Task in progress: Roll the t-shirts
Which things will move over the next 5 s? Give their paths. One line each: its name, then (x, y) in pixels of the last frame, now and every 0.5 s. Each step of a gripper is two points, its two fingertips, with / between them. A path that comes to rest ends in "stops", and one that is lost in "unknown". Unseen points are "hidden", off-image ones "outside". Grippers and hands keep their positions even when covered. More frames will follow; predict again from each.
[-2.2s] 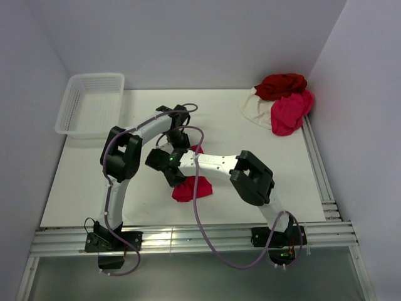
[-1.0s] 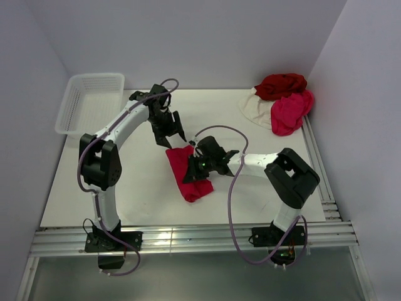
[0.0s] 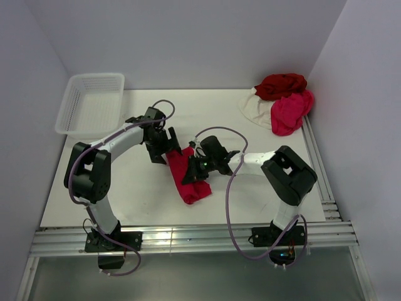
red rolled t-shirt: (187, 174) (187, 174) (186, 175) (184, 178) (182, 182) (182, 184) (182, 184) (182, 184) (183, 185) stops
robot's left gripper: (167, 163)/(182, 155) (168, 166)/(180, 160) (169, 163)/(173, 161) (167, 167)/(172, 166) (166, 170)/(170, 169) (166, 172)/(171, 171) (166, 172)/(171, 171) (166, 172)/(171, 171) (168, 173)/(174, 172) (165, 152)/(176, 147) (168, 171)/(177, 165)
robot's right gripper: (183, 183)/(184, 183) (183, 183)/(184, 183) (182, 182)/(183, 182) (182, 186)/(184, 186) (180, 194)/(193, 190) (167, 193)/(183, 183) (172, 196)/(186, 186) (177, 192)/(177, 192) (181, 195)/(184, 194) stops

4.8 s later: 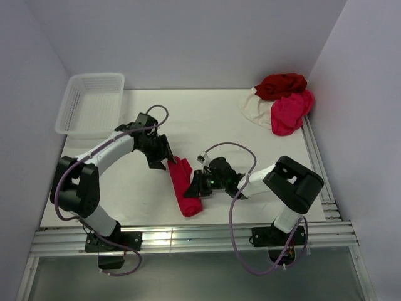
red rolled t-shirt: (184, 186) (185, 187) (187, 188) (188, 189) (191, 189) (192, 189) (192, 189) (192, 189) (192, 189) (192, 189) (197, 190)
robot's left gripper: (166, 168)/(176, 162) (177, 171)/(185, 167) (187, 171)/(194, 167) (186, 171)/(193, 169) (185, 173)/(191, 170) (186, 173)/(191, 170) (186, 174)/(191, 170) (186, 173)/(191, 170) (186, 173)/(191, 170) (186, 173)/(191, 170) (185, 177)/(191, 173)
robot's right gripper: (185, 195)/(186, 195) (183, 196)/(185, 196) (184, 196)/(186, 196) (188, 196)/(190, 196) (193, 198)/(201, 198) (206, 203)/(220, 207) (210, 203)/(219, 216) (200, 205)/(209, 218) (197, 203)/(203, 214) (200, 208)/(200, 208) (216, 202)/(217, 202)

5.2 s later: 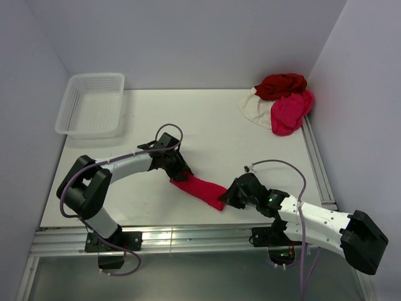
robot's left gripper: (186, 180)/(192, 175) (187, 181)/(194, 175) (176, 179)/(183, 174) (167, 184)/(175, 179) (165, 184)/(175, 180) (172, 184)/(182, 180) (179, 183)/(183, 181) (172, 188)/(176, 186) (170, 190)/(170, 190) (167, 195)/(173, 192) (169, 193)/(177, 189)
robot's right gripper: (221, 199)/(222, 200) (224, 196)/(225, 197) (223, 195)/(224, 195) (223, 194)/(224, 194) (223, 194)/(224, 194) (223, 194)/(225, 194) (225, 193)/(226, 193) (224, 185)/(225, 185) stops

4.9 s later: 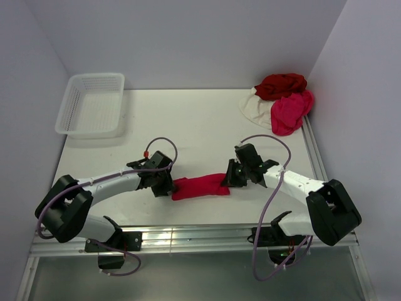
red rolled t-shirt: (200, 187) (202, 185) (200, 184) (200, 184) (200, 184) (199, 183) (199, 182) (199, 181) (194, 176) (178, 150) (136, 128)
robot's left gripper: (167, 194)/(175, 191) (170, 191)/(177, 188) (164, 192)/(175, 188) (164, 193)/(176, 187) (165, 194)/(179, 187) (170, 190)/(182, 182) (178, 184)/(180, 182) (177, 182)/(179, 180) (169, 178)/(173, 177) (151, 148)/(154, 146) (109, 122)/(112, 119)
robot's right gripper: (223, 184)/(224, 185) (224, 184)/(225, 185) (222, 184)/(223, 184) (222, 184)/(223, 184) (222, 184)/(223, 184) (222, 184)/(223, 184) (221, 184)/(223, 184) (220, 183)/(221, 184) (216, 180)/(217, 181) (201, 152)/(202, 152) (157, 126)/(158, 127)

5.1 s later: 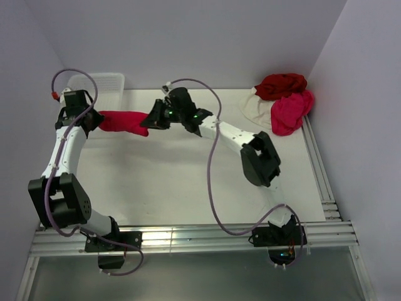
red rolled t-shirt: (123, 122) (119, 120) (140, 126) (184, 131) (179, 136) (172, 147) (168, 153) (167, 155) (166, 156) (166, 163) (167, 166)
white plastic basket: (91, 105) (94, 106) (112, 116) (158, 137) (174, 141) (180, 143) (180, 143) (179, 144) (179, 145) (179, 151) (180, 154)
robot's left gripper: (98, 121)/(100, 119) (99, 113)/(100, 111) (122, 134)/(123, 132) (182, 143)/(184, 142) (166, 125)/(168, 123) (156, 128)/(159, 127) (154, 134)/(156, 134) (155, 135)/(158, 135) (150, 130)/(157, 130) (148, 112)/(156, 112) (151, 113)/(159, 113)
robot's right gripper: (142, 125)/(143, 125) (129, 122)/(130, 123) (143, 129)/(144, 130) (195, 124)/(196, 124) (205, 145)/(207, 146) (186, 161)/(187, 162) (180, 168)/(182, 169) (182, 172)/(183, 172) (182, 173)/(183, 173) (182, 181)/(186, 181) (181, 180)/(192, 180)

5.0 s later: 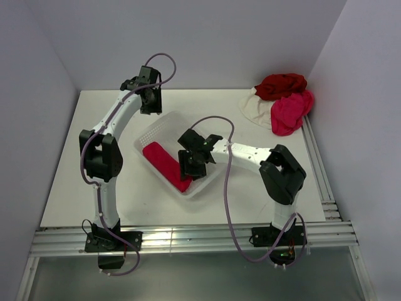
red rolled t-shirt: (167, 166) (169, 165) (169, 165) (169, 165) (170, 166) (145, 167) (114, 127) (108, 122) stops
white plastic basket: (180, 154) (181, 154) (181, 154) (181, 154) (180, 156) (154, 157) (121, 121) (114, 117) stops
robot's left gripper: (151, 113)/(159, 113) (155, 115)/(163, 115) (153, 121)/(161, 120) (151, 138)/(171, 128) (137, 152)/(157, 139) (124, 151)/(144, 136) (108, 162)/(125, 144) (102, 170)/(116, 150) (118, 155)/(135, 138) (137, 142)/(156, 127) (142, 140)/(160, 127)
robot's right gripper: (181, 180)/(192, 179) (185, 178)/(197, 177) (200, 159)/(216, 160) (225, 160)/(239, 165) (220, 168)/(222, 169) (190, 169)/(191, 171) (144, 141)/(145, 143) (120, 137)/(123, 146) (141, 127)/(152, 144) (206, 151)/(223, 156) (235, 155)/(252, 159)

